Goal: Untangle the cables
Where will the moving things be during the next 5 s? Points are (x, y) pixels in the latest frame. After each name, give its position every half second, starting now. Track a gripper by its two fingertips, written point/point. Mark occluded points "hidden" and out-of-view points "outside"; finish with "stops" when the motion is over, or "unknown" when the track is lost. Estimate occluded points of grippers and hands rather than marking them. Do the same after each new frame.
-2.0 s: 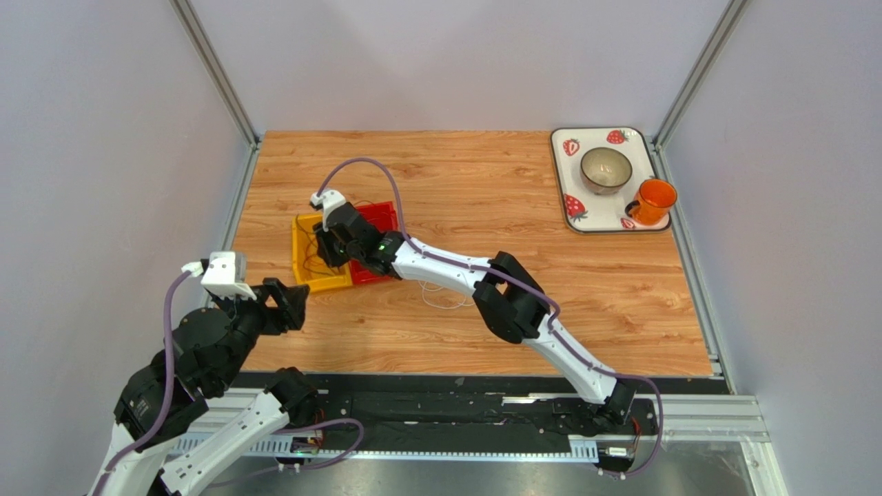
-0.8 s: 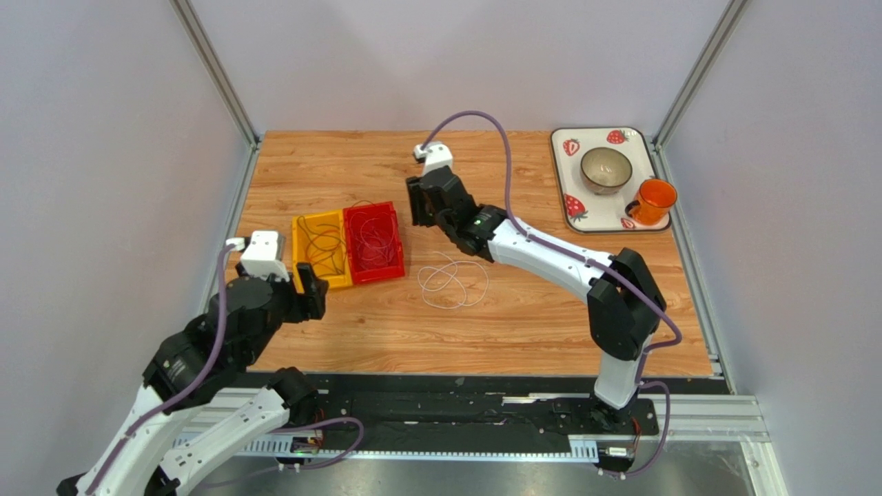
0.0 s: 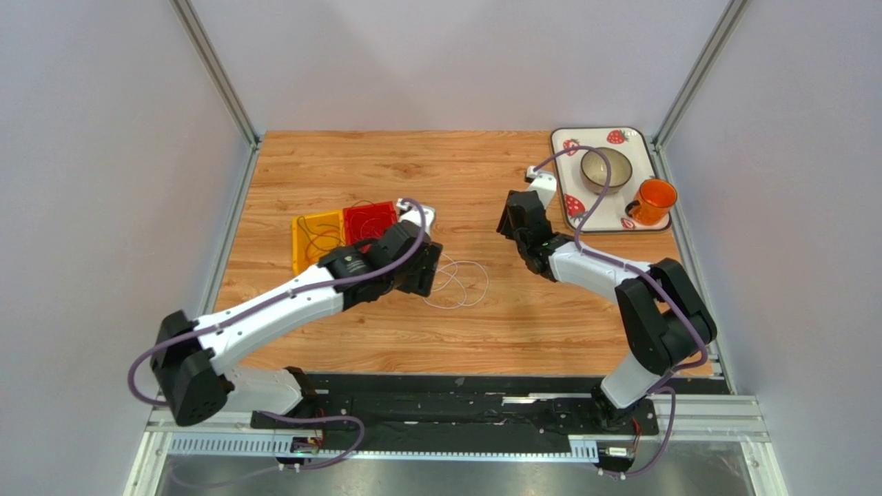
white cable: (453, 284) (453, 284) (453, 284) (455, 284) (459, 286) (460, 286) (457, 283) (420, 256) (352, 232) (281, 232) (266, 237)
robot's left gripper: (402, 270)/(430, 279) (425, 277)/(452, 291) (427, 271)/(453, 283) (430, 275)/(450, 284) (444, 279)/(444, 279) (444, 291)/(444, 291) (453, 280)/(453, 280) (404, 256)/(404, 256) (320, 222)/(320, 222) (266, 228)/(266, 228) (257, 225)/(257, 225)

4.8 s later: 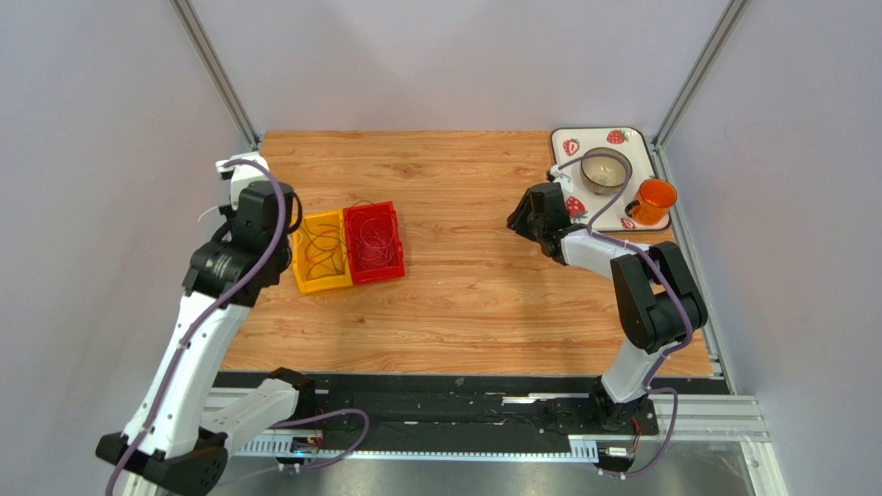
white cable: (238, 229) (300, 248) (317, 259) (324, 255) (334, 252) (323, 260) stops
robot's left gripper: (251, 227)/(251, 227) (274, 232)/(274, 232) (302, 244)/(302, 244) (316, 237)/(316, 237) (331, 234)/(331, 234) (323, 257)/(323, 257) (329, 249)/(329, 249) (309, 240)/(325, 231) (322, 229)/(336, 224) (321, 230)/(321, 230) (304, 237)/(304, 237)

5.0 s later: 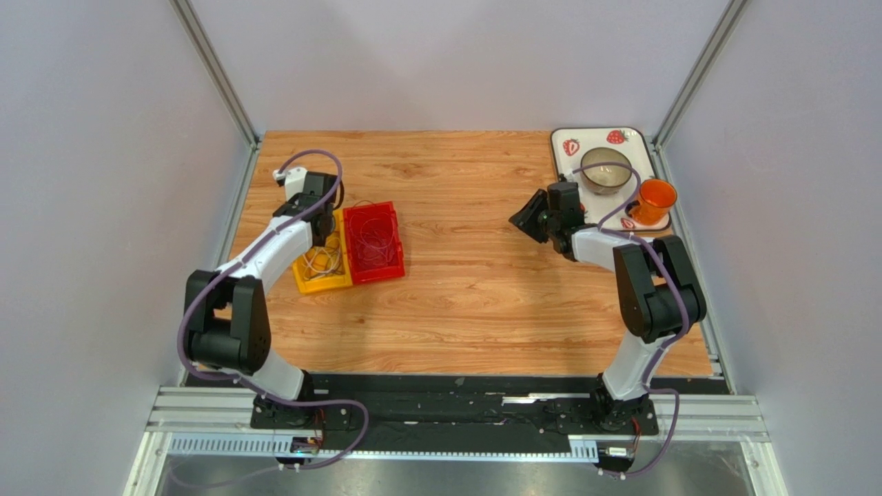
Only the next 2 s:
robot's left gripper: (303, 235)/(303, 235) (310, 234)/(310, 234) (298, 230)/(319, 223) (298, 232)/(334, 219) (300, 264)/(337, 260)
robot's right gripper: (512, 220)/(520, 226) (512, 218)/(520, 224) (511, 218)/(519, 224) (491, 220)/(501, 224) (481, 214)/(495, 216)

